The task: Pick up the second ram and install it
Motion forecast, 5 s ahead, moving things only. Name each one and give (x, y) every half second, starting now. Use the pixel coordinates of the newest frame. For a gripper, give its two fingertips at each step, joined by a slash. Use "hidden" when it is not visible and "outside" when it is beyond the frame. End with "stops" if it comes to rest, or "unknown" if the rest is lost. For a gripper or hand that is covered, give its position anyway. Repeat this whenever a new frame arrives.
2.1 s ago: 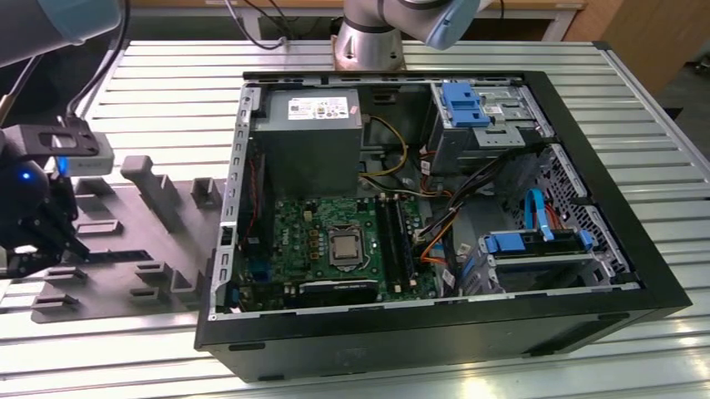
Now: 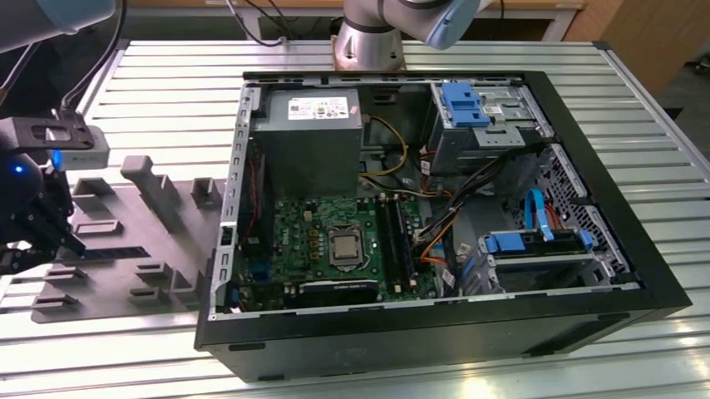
RAM stick: (90, 255) (89, 254) (89, 253) (88, 251) (87, 249) (86, 248) (85, 246) (84, 244) (82, 242) stops
gripper: (76, 258)/(75, 259) (75, 257)/(75, 258) (74, 256)/(74, 257) (73, 255)/(72, 256) (71, 253)/(71, 255) (70, 251)/(69, 253) (69, 250)/(69, 251) (69, 248)/(68, 249) (68, 246)/(67, 247) stops

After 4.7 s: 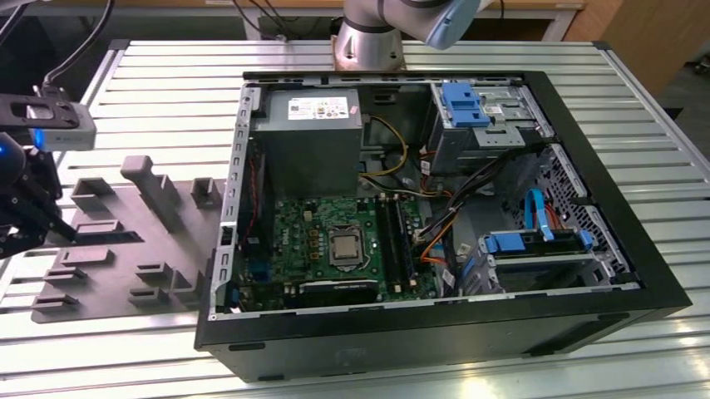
RAM stick: (81, 239) (80, 237) (79, 234) (77, 232) (76, 230) (75, 228) (74, 225) (73, 222) (72, 219) stops
gripper: (66, 243)/(66, 244) (65, 240)/(64, 241) (63, 237)/(63, 239) (62, 235)/(62, 237) (61, 233)/(60, 235) (60, 231)/(59, 232) (59, 228)/(58, 230) (58, 225)/(57, 227) (56, 222)/(56, 224) stops

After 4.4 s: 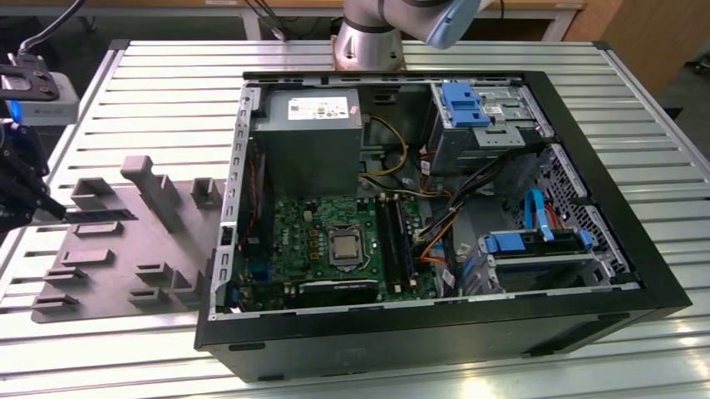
RAM stick: (71, 217) (70, 215) (70, 213) (69, 211) (68, 210) (68, 208) (67, 206) (66, 205) (66, 203) stops
gripper: (56, 220)/(55, 222) (55, 218)/(54, 220) (54, 216)/(53, 218) (53, 214)/(53, 216) (52, 213)/(52, 214) (51, 211)/(51, 212) (51, 209)/(50, 211) (50, 208)/(49, 209) (48, 206)/(48, 208) stops

